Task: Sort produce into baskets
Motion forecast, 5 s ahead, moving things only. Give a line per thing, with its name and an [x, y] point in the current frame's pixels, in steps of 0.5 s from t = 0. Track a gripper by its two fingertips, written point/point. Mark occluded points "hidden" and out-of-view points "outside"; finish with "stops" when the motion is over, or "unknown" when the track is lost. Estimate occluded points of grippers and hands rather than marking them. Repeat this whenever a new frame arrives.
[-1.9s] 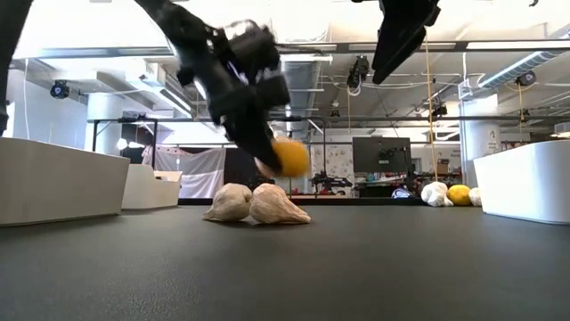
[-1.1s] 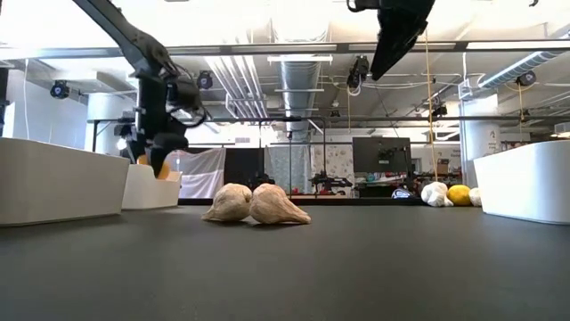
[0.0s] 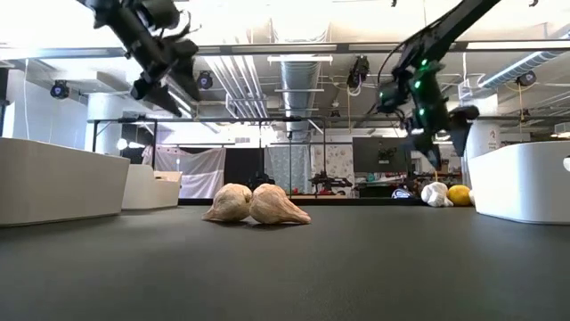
yellow lemon: [460, 195] [460, 195] [460, 195] [455, 195] [451, 195] [451, 195] [452, 195] [455, 194] [419, 177] [335, 154] [297, 196]
white garlic bulb: [436, 194] [433, 195] [430, 195] stops
left gripper: [181, 117]/[199, 102] [168, 107]/[186, 89] [156, 97]/[173, 76] [155, 96]/[170, 75] [151, 100]/[166, 80] [154, 106]/[169, 87] [155, 109]/[171, 90] [153, 106]/[168, 85] [156, 93]/[162, 67] [169, 80]/[159, 49] [195, 121]/[187, 92]
right gripper: [439, 170]/[460, 158] [442, 183]/[464, 173] [445, 195]/[468, 189] [451, 198]/[470, 190] [443, 198]/[470, 190] [436, 189]/[453, 178] [442, 191]/[453, 193] [449, 193]/[459, 198] [418, 177]/[422, 182] [340, 155]/[329, 161] [303, 202]/[295, 209]

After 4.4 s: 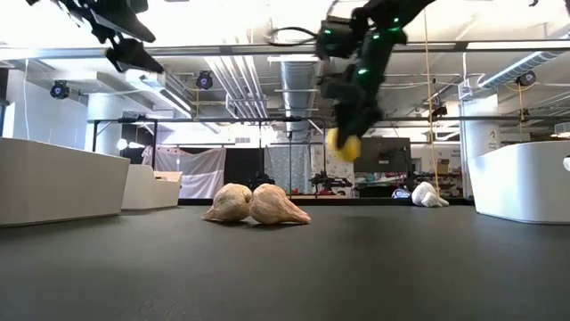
yellow lemon: [344, 144] [298, 193] [292, 197] [291, 197] [267, 180] [238, 158] hidden hidden hidden hidden hidden
left gripper: [164, 71]/[155, 40] [188, 117]/[177, 85] [248, 137]/[242, 117] [283, 174]/[288, 171] [266, 173]/[271, 176] [237, 160]/[240, 167] [146, 163]/[168, 166] [105, 151]/[132, 146] [102, 116]/[122, 102] outside outside
right gripper: [349, 144]/[338, 150] [303, 198]/[293, 204] [316, 144]/[306, 136] [355, 96]/[341, 92] [363, 85]/[350, 83] [362, 83]/[350, 80] [352, 80]/[342, 73] [341, 72]/[334, 64] [329, 61]/[326, 57] [329, 52]/[325, 48] [346, 43]/[342, 39]

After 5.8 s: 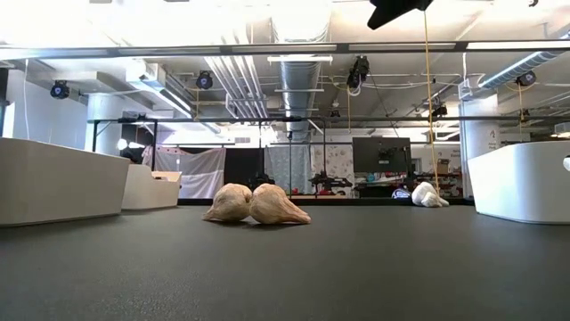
left gripper: outside outside [12, 165]/[26, 170] [49, 190]/[68, 193] [49, 74]/[56, 78] outside outside outside outside outside [43, 177]/[62, 178]

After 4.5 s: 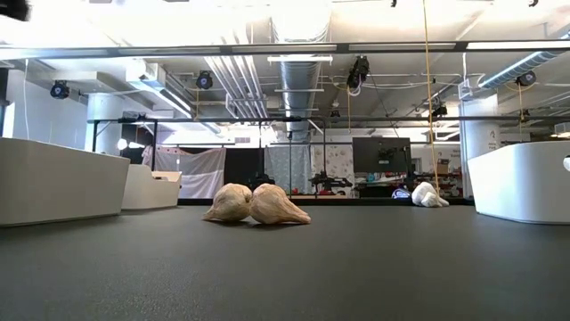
pinkish garlic bulb: [276, 206] [276, 206] [276, 206] [276, 206] [278, 205] [330, 191] [453, 158] hidden hidden hidden hidden
left gripper: outside [43, 177]/[62, 178] [77, 129]/[92, 133] [112, 82]/[121, 87] outside outside outside [135, 20]/[181, 11] outside outside outside
right gripper: outside outside outside [311, 126]/[305, 111] [272, 199]/[262, 204] [325, 201]/[315, 208] [450, 167]/[442, 174] [534, 185]/[527, 191] [525, 165]/[515, 168] [314, 86]/[301, 67] [262, 167]/[239, 166]

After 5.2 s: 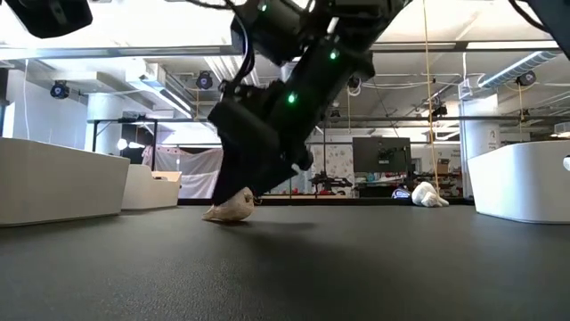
beige garlic bulb: [230, 203] [241, 180] hidden hidden hidden hidden hidden hidden hidden hidden hidden
left gripper: outside [98, 29]/[134, 23] [103, 22]/[142, 15] [110, 14]/[153, 5] outside outside outside outside outside outside outside
right gripper: [240, 200]/[215, 206] [250, 183]/[235, 188] [354, 182]/[341, 186] [482, 184]/[470, 188] outside outside outside outside outside outside [558, 152]/[550, 148]

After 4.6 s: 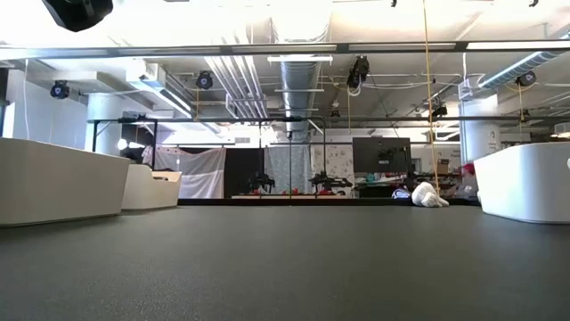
right gripper: outside [558, 152]/[550, 148] [559, 111]/[551, 113] [559, 78]/[552, 85] outside outside outside outside outside outside [427, 120]/[403, 127]

